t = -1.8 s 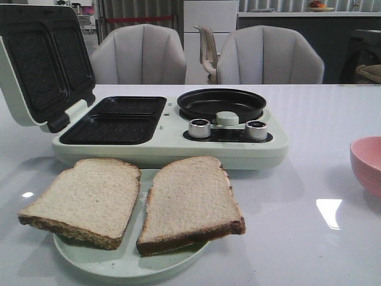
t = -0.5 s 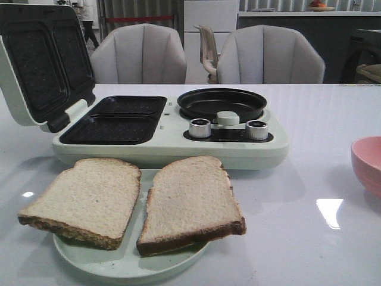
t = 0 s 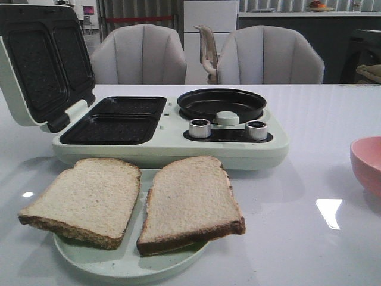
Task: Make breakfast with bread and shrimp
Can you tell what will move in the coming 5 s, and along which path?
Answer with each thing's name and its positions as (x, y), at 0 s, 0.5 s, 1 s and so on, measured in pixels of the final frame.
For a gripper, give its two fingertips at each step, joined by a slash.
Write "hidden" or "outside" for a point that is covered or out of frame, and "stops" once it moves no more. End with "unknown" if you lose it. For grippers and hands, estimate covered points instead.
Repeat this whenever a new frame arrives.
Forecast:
bread slice: (85, 201) (85, 201) (85, 201) (85, 201) (85, 201) (85, 201) (86, 201) (86, 198) (81, 159) (81, 80) (119, 39)
robot's left gripper: outside outside outside outside outside (32, 159)/(21, 218) (49, 175)/(37, 226) (45, 192)/(41, 211) (17, 148)/(16, 165) outside outside

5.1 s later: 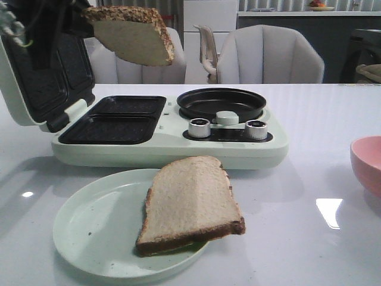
bread slice: (130, 35) (132, 53) (135, 72) (134, 81) (133, 89) (133, 98) (133, 101) stops
robot's left gripper: outside (104, 34)/(106, 44) (104, 45)/(106, 54) (101, 45)/(104, 54) (101, 52)/(108, 75) (97, 44)/(105, 73) (83, 27)/(92, 60) (21, 15)/(48, 55) outside outside outside
robot's right gripper: outside outside outside outside outside outside outside outside outside outside (327, 158)/(372, 181)

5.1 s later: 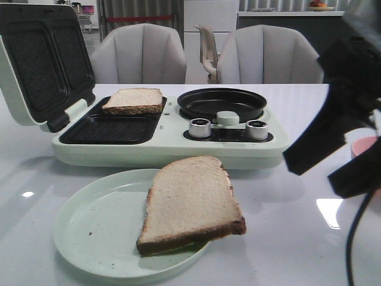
bread slice: (190, 205) (190, 206) (179, 183) (151, 121) (125, 72) (114, 93) (103, 113) (100, 117) stops
robot's right gripper: (291, 165)/(333, 188) (212, 183)/(246, 200) (208, 192)/(224, 200) (197, 118)/(214, 129) (138, 47)/(152, 61) (121, 78)/(132, 88) (113, 87)/(139, 111) (121, 31)/(154, 51) outside outside outside

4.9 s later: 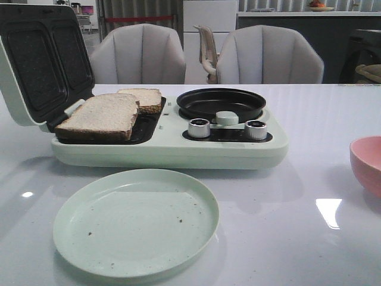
mint green sandwich maker lid: (44, 66) (44, 66) (44, 66) (45, 65) (47, 64) (94, 82) (111, 97) stops

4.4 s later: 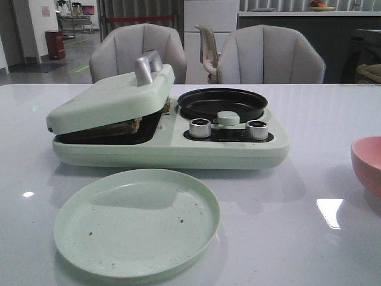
pink bowl: (380, 167) (379, 167) (379, 167) (378, 167) (374, 163) (324, 69) (270, 12) (241, 9) (243, 3) (294, 11) (354, 90)
shrimp: hidden hidden hidden hidden hidden (325, 73) (278, 28) (241, 32) (234, 82) (233, 103) (233, 103)
shrimp: hidden hidden hidden hidden hidden (311, 80) (269, 34) (235, 37) (226, 90) (225, 113) (225, 113)
robot's right gripper: outside outside outside outside outside (373, 36)/outside outside outside outside outside outside

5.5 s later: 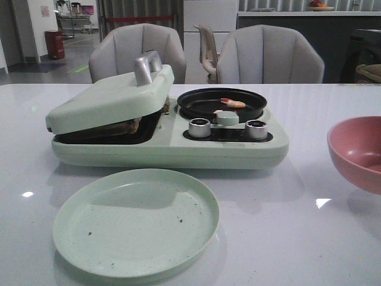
pink bowl: (370, 155) (365, 167) stops

